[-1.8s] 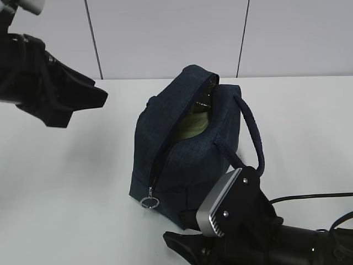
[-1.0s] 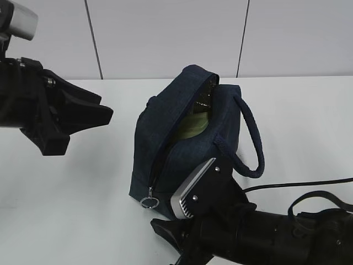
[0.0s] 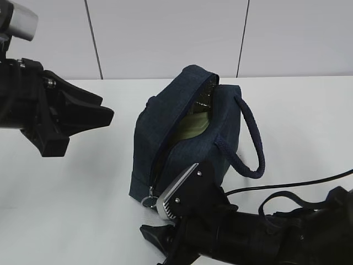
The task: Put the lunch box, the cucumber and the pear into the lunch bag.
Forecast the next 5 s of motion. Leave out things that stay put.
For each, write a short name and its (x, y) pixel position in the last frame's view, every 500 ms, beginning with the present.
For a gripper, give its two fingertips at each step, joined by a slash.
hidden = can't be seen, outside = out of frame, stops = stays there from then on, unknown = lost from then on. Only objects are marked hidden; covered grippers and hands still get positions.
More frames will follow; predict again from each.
robot's left gripper: (106, 108)/(114, 116) (106, 108)/(114, 116) (106, 108)/(114, 116) (107, 108)/(114, 117) (107, 108)/(114, 117) (107, 108)/(114, 117) (107, 108)/(114, 117) (107, 108)/(114, 117) (107, 109)/(114, 118) (107, 109)/(114, 118) (109, 118)/(115, 128)
robot's right gripper: (144, 232)/(161, 210) (144, 228)/(163, 206) (133, 211)/(153, 191) (138, 219)/(158, 198) (141, 216)/(157, 199) (151, 203)/(160, 195) (157, 196)/(157, 196) (153, 203)/(153, 203) (154, 182)/(154, 182) (137, 145)/(137, 145) (138, 132)/(138, 132)

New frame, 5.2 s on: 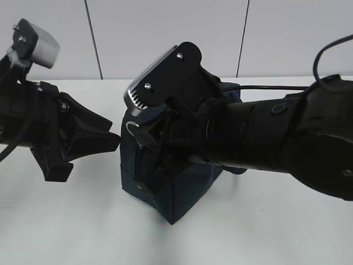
dark blue lunch bag: (180, 144) (181, 144) (181, 144) (181, 144) (182, 144) (182, 144) (183, 145) (183, 146) (183, 150) (181, 150) (179, 145)
robot's left gripper: (116, 133)/(121, 143) (109, 138)/(113, 145) (126, 149)/(129, 157) (130, 150)/(134, 157) (140, 152)/(140, 152) (140, 154)/(140, 155) (140, 156)/(140, 156) (139, 159)/(139, 159) stops
robot's right gripper: (139, 134)/(139, 134) (143, 131)/(143, 131) (143, 131)/(143, 131) (143, 131)/(143, 131) (143, 131)/(143, 131) (150, 104)/(150, 104) (213, 63)/(213, 63) (220, 61)/(220, 61) (224, 92)/(224, 92) (216, 104)/(216, 104) (212, 62)/(212, 62)

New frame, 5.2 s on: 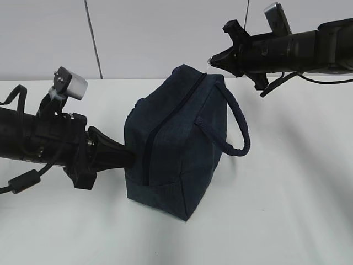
robot's left gripper: (137, 159)/(137, 160) (135, 156)/(139, 163) (110, 141)/(116, 150) (21, 142)/(35, 146) outside outside stops
robot's right gripper: (213, 61)/(213, 61) (204, 64)/(222, 81) (215, 65)/(236, 75) (274, 116)/(298, 116) (349, 144)/outside outside outside stops

